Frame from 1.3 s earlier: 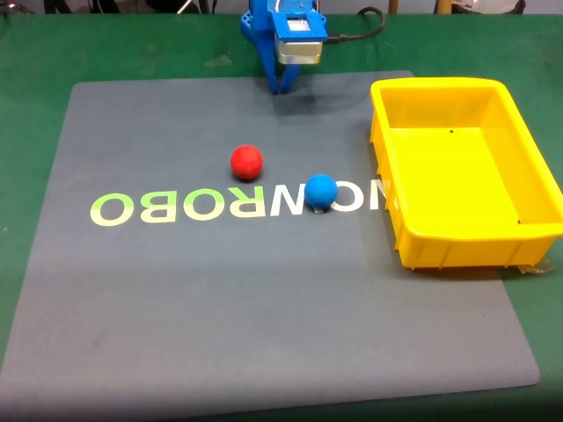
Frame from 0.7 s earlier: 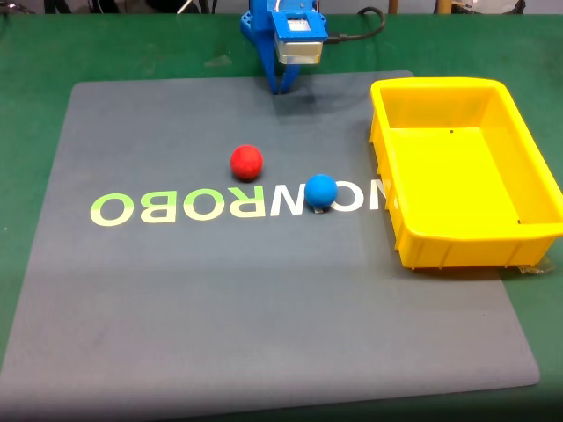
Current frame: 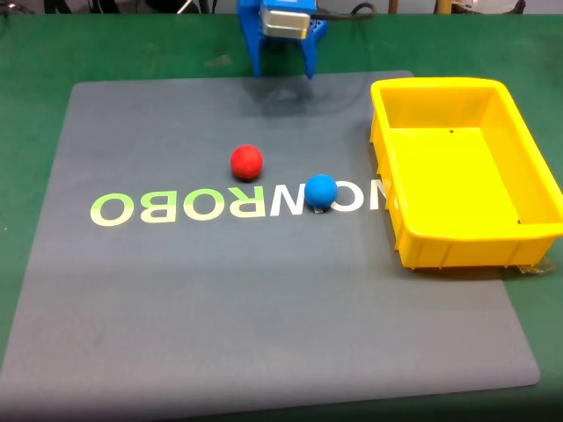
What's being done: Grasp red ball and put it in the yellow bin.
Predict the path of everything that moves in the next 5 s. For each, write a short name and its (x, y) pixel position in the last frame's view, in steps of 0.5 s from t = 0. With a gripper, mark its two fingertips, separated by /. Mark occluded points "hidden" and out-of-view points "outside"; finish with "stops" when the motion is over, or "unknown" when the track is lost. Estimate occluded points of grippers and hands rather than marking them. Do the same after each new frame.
red ball: (246, 162) (246, 162) (246, 162) (246, 162) (246, 162) (245, 163) (240, 148) (355, 116) (469, 84) (457, 178) (473, 181)
blue gripper: (258, 77)/(311, 78) (234, 102)/(289, 104) (219, 127)/(277, 130) (220, 153)/(277, 155) (222, 172)/(278, 172) (230, 175)/(259, 177) (226, 163)/(255, 164) (342, 134)/(370, 130) (457, 105)/(486, 97) (456, 107)/(508, 84) (373, 85)/(420, 73)

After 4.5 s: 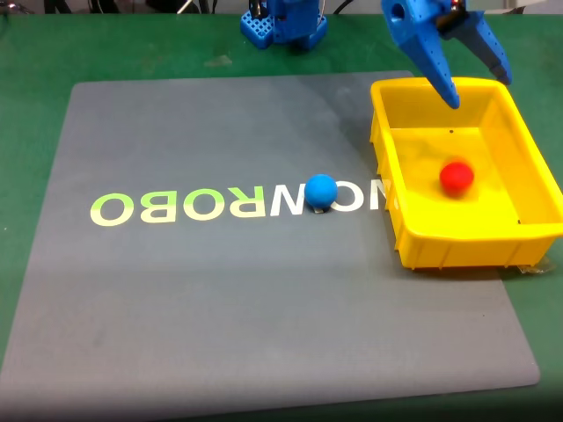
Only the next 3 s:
red ball: (457, 178) (473, 181) (480, 182) stops
blue gripper: (456, 107)/(508, 84) (373, 85)/(420, 73) (302, 83)/(318, 79) (279, 93)/(287, 92) (276, 95)/(285, 94) stops

